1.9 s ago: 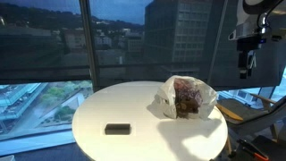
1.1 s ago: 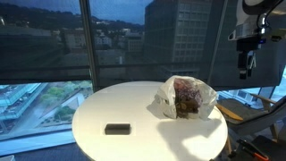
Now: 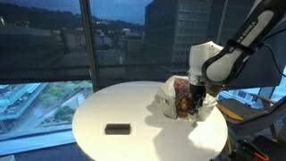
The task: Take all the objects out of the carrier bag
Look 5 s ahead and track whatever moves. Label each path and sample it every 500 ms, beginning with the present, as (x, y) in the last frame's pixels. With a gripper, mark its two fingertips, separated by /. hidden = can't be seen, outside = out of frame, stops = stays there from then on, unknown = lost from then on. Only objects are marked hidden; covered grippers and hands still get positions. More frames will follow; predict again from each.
white plastic carrier bag: (186, 98) (187, 98) (187, 98) (187, 99) (187, 99) (187, 103) (186, 104) stops
brown plush animal: (187, 106) (187, 106) (187, 106) (187, 106) (186, 108) (182, 115) (169, 125) (155, 139) (148, 146) (141, 153) (141, 153)
purple checkered cloth: (190, 95) (190, 95) (190, 95) (190, 96) (191, 98) (197, 109) (195, 118) (188, 125) (187, 124) stops
gripper: (200, 106)/(192, 114) (194, 97)/(187, 106) (196, 107)/(189, 116) (193, 108)/(190, 111) (196, 109)/(194, 111) (202, 123)/(201, 125) (185, 127)/(184, 129) (171, 145)/(171, 147) (167, 131)/(166, 138) (178, 107)/(174, 117) (193, 101)/(187, 110)

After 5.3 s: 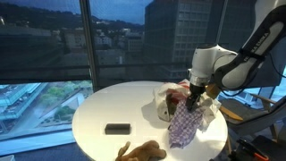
purple checkered cloth: (185, 123) (187, 121) (186, 119) (184, 118) (180, 117) (174, 115) (164, 105) (144, 114) (137, 126) (135, 129) (135, 129)
gripper: (196, 101)/(189, 110) (193, 108)/(188, 113) (188, 109)/(187, 110) (184, 102)/(183, 103) (180, 110)/(179, 111) (175, 92)/(174, 93) (162, 74)/(161, 75) (138, 85)/(136, 86) (130, 92)/(126, 96) (148, 94)/(141, 106) (183, 97)/(176, 109)

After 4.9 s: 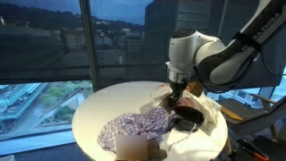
black bowl: (188, 119) (188, 119) (188, 119) (189, 119) (192, 122) (194, 127) (187, 133) (180, 137) (171, 136) (167, 136) (166, 138)
dark power adapter with cable: (181, 120) (181, 120) (181, 120) (181, 120) (186, 121) (189, 124) (185, 127) (180, 130) (174, 129) (171, 129) (170, 129)
gripper: (179, 96)/(172, 108) (201, 110)/(194, 120) (203, 120)/(196, 129) (197, 125)/(192, 135) (194, 132)/(192, 138) (189, 136)/(189, 138) (180, 141)/(180, 143) (168, 141)/(168, 144) (164, 146)/(163, 149) (153, 149)/(153, 152) (148, 129)/(146, 139)

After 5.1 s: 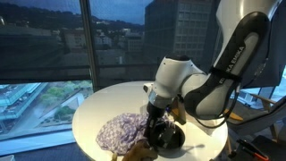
white plastic carrier bag: (186, 106) (186, 106) (187, 106) (187, 105) (186, 105) (183, 102) (183, 101) (183, 101) stops
green and red plush toy: (172, 106) (172, 106) (172, 106) (172, 106) (173, 106) (173, 104) (173, 102) (174, 101) (176, 101) (176, 106) (170, 121)
gripper: (148, 125)/(145, 137) (158, 104)/(151, 115) (177, 102)/(168, 110) (182, 104)/(172, 109) (177, 105)/(167, 109) (176, 105)/(168, 108) (171, 101)/(170, 102) (173, 101)/(172, 102) (178, 101)/(177, 102) (179, 106)/(179, 107) (172, 123)/(171, 124)

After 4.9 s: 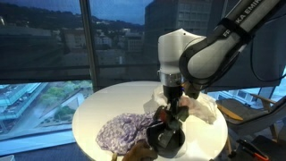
green and red plush toy: (171, 116) (168, 134) (166, 140) stops
gripper: (175, 116)/(174, 118) (170, 132)/(169, 139) (169, 117)/(164, 129) (177, 101)/(168, 108) (184, 105)/(172, 107) (184, 106)/(171, 105) (185, 107)/(173, 105) (187, 108)/(174, 106) (182, 109)/(176, 108) (178, 106)/(174, 106) (183, 107)/(179, 108)

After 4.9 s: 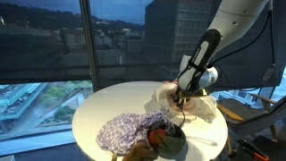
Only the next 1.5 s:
dark power adapter with cable: (173, 124) (174, 125) (171, 129) (170, 143)
gripper: (181, 106)/(177, 106) (182, 111)/(178, 113) (173, 118)/(169, 120) (176, 147)/(175, 153)

